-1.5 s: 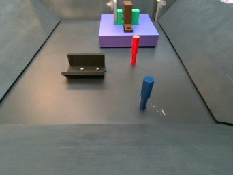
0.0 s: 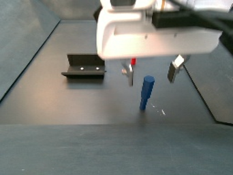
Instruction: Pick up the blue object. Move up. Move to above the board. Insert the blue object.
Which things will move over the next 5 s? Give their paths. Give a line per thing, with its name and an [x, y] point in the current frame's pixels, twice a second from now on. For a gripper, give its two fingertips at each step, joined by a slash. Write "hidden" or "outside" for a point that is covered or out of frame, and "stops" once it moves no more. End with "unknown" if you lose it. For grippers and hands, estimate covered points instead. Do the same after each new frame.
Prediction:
blue hexagonal peg: [146, 92] [146, 92] [152, 91] [150, 87] [149, 86] [154, 74] [166, 32] [162, 6] hidden hidden hidden
gripper: [130, 82]/[168, 80] [131, 93]/[166, 90] [143, 91]/[159, 90] [141, 87]/[157, 86] [140, 86]/[156, 85] [143, 75]/[160, 74] [153, 31]/[175, 30] outside outside outside outside

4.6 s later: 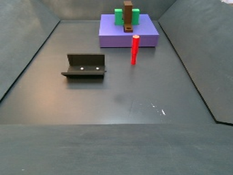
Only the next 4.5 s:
gripper: outside outside outside outside outside outside outside outside [120, 2]/[128, 1] [120, 5]/[128, 5]

